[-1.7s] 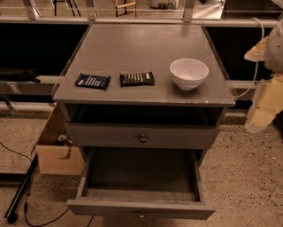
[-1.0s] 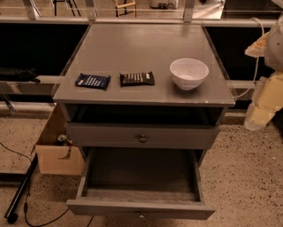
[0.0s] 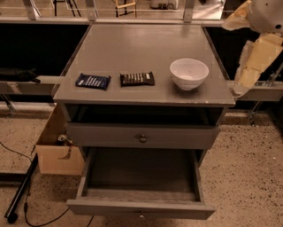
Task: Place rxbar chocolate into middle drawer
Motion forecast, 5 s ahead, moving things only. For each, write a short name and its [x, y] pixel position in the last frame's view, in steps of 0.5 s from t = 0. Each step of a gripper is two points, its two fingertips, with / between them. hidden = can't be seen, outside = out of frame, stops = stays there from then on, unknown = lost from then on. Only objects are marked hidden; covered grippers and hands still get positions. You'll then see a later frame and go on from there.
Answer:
robot gripper: [238, 92]/[223, 26] [235, 81]/[222, 18] [210, 60]/[208, 7] [185, 42]/[193, 0] [181, 44]/[190, 1] [177, 46]/[187, 1] [167, 55]/[177, 10] [157, 67]/[167, 22] [153, 73]/[163, 29] [148, 76]/[158, 34] [145, 78]/[153, 37]

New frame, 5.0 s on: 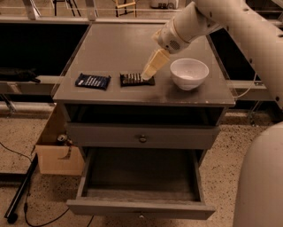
robot gripper: [145, 78]/[153, 37] [142, 85]/[148, 47] [140, 88]/[145, 51] [139, 89]/[144, 52] [138, 88]/[142, 53] [137, 89]/[141, 55] [136, 89]/[141, 56] [134, 85]/[136, 66] [134, 83]/[134, 71] [134, 81]/[134, 70] [134, 80]/[134, 69]

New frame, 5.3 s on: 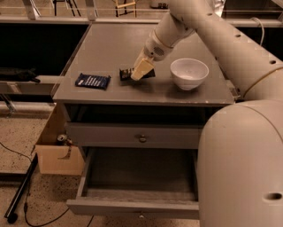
black rxbar chocolate bar: [137, 73] [138, 70] [139, 72] [145, 86] [143, 93] [141, 115] [138, 135] [139, 145] [138, 154] [137, 161] [136, 164]
robot gripper: [134, 78]/[134, 67] [135, 75]/[135, 62] [136, 78]/[135, 62] [141, 92]/[142, 75] [140, 99]/[140, 82] [136, 122]/[139, 104] [134, 143]/[138, 126] [133, 153]/[137, 137] [133, 161]/[137, 146] [132, 168]/[137, 154] [131, 170]/[135, 157]

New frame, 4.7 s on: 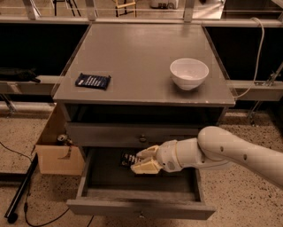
black rxbar chocolate bar: [138, 163] [135, 165] [135, 169] [137, 174] [140, 174] [144, 176] stops
robot gripper: [133, 169]/[137, 155] [130, 171]/[134, 158] [130, 175]/[135, 162] [132, 178]/[137, 166] [136, 178]/[141, 168] [141, 179]/[145, 170] stops

